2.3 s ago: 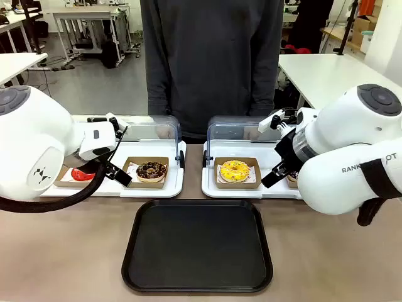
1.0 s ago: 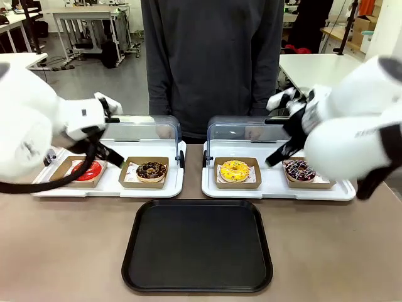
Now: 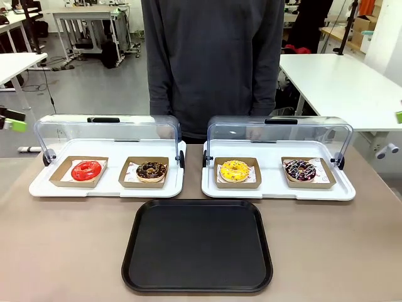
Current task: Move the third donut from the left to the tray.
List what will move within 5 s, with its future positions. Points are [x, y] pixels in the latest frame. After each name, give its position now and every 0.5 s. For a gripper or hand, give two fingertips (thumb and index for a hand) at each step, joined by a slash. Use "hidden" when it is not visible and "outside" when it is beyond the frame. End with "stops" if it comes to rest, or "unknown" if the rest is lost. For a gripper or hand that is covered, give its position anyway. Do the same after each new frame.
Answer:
hand on the left: [171, 136]/[166, 142] [170, 136]/[166, 142] [171, 136]/[166, 142] [170, 136]/[166, 142] [170, 136]/[165, 142] [170, 136]/[165, 142] [170, 136]/[165, 142] [170, 136]/[165, 142] [168, 136]/[163, 142] [162, 136]/[158, 142] [162, 136]/[158, 142]
hand on the right: [250, 137]/[254, 143] [250, 137]/[254, 143] [250, 137]/[254, 143] [249, 137]/[254, 143] [249, 137]/[253, 143] [248, 137]/[252, 143] [248, 137]/[252, 143] [248, 137]/[252, 143] [251, 79]/[243, 95] [240, 101]/[237, 118] [238, 106]/[236, 123]
robot's left gripper: [20, 134]/[20, 123] outside/[1, 130] outside stops
robot's right gripper: outside/[400, 118] outside outside stops

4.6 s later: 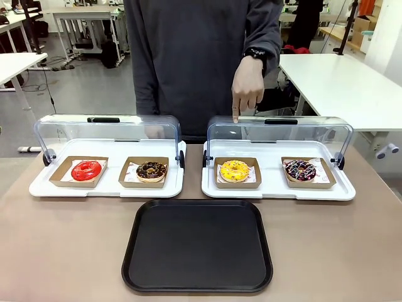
robot's right gripper: outside outside outside [396, 101]/[397, 114] [328, 119]/[331, 144] [294, 151]/[298, 183] [296, 153]/[301, 185] [279, 159]/[286, 191] [256, 167]/[260, 196] [257, 164]/[260, 191] [254, 166]/[257, 191]

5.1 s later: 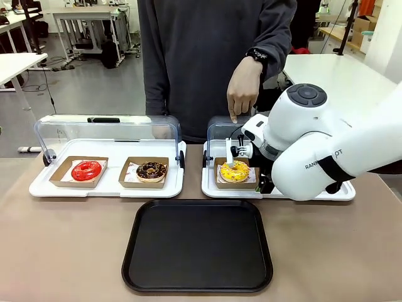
yellow sprinkled donut in cardboard box: [237, 172] [237, 172] [237, 172] [237, 172] [236, 172] [235, 170] [237, 169] [236, 168] [235, 167] [233, 166] [228, 171]
robot's right gripper: [254, 165]/[257, 191] [253, 163]/[255, 189] [254, 166]/[256, 190] [252, 172]/[254, 190] [251, 177]/[252, 187] [253, 183]/[253, 186] [253, 185]/[253, 186] [252, 185]/[252, 186] [254, 173]/[254, 173] [258, 176]/[258, 177] [248, 193]/[248, 193]

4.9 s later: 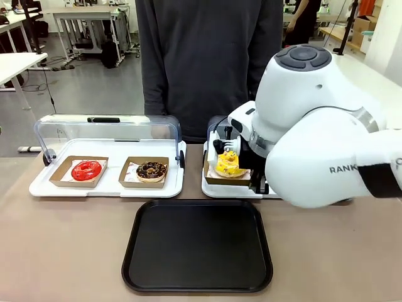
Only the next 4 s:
yellow sprinkled donut in cardboard box: [231, 165] [214, 192] [197, 212] [190, 226] [191, 233] stops
robot's right gripper: [251, 188]/[251, 189] [236, 215]/[236, 216] [217, 240]/[217, 240] [210, 253]/[210, 254] [212, 259]/[212, 260] [213, 254]/[213, 265] [218, 227]/[215, 257] [227, 206]/[225, 243] [227, 208]/[225, 245]

